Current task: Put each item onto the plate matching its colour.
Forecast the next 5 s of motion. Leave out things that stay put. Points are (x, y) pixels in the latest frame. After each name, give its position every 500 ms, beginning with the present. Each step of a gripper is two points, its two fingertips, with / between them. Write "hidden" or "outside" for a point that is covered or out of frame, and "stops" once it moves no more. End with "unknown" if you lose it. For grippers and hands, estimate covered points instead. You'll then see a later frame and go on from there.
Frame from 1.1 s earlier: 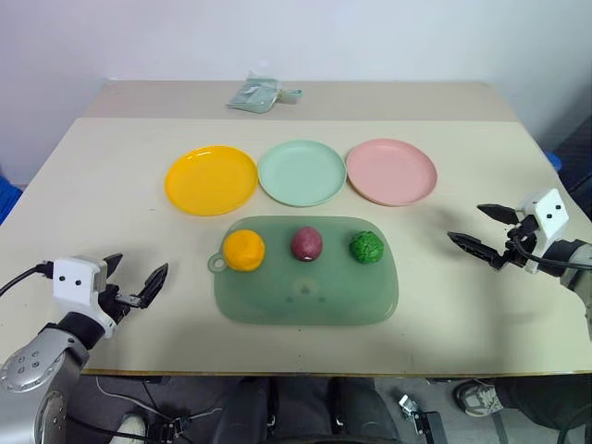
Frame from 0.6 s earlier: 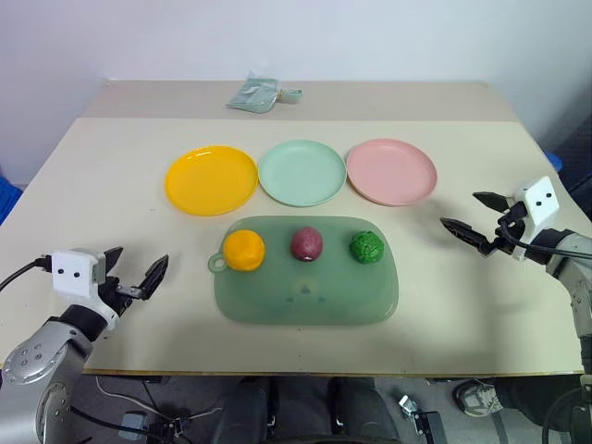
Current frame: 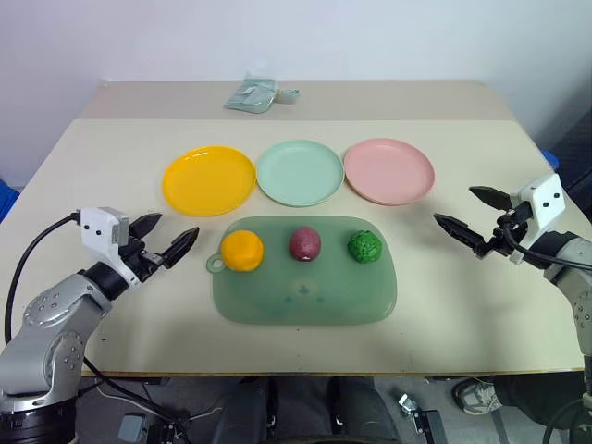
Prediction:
orange fruit: (244, 250) (244, 250) (231, 229) (214, 204) (201, 187) stops
purple-red round fruit: (306, 243) (306, 243) (306, 243) (306, 243) (306, 243) (321, 208) (336, 172) (400, 170) (413, 179) (414, 175) (412, 172)
green textured vegetable: (366, 247) (366, 247) (366, 247) (366, 247) (366, 247) (366, 247) (366, 247) (366, 247) (366, 246) (344, 216) (314, 174)
left gripper: (162, 214)/(199, 228) (222, 233)/(246, 264) (215, 212)/(241, 234) (197, 189)/(227, 200) (174, 167)/(211, 169) (205, 201)/(237, 217) (237, 234)/(263, 265) (248, 244)/(273, 278) (243, 244)/(269, 278) (228, 240)/(257, 269) (211, 240)/(243, 263)
right gripper: (468, 188)/(434, 215) (413, 218)/(391, 255) (397, 216)/(376, 253) (381, 208)/(358, 245) (348, 204)/(325, 242) (346, 180)/(325, 210) (344, 155)/(325, 178) (392, 155)/(371, 178) (378, 191)/(359, 221) (345, 203)/(334, 224) (316, 164)/(302, 179)

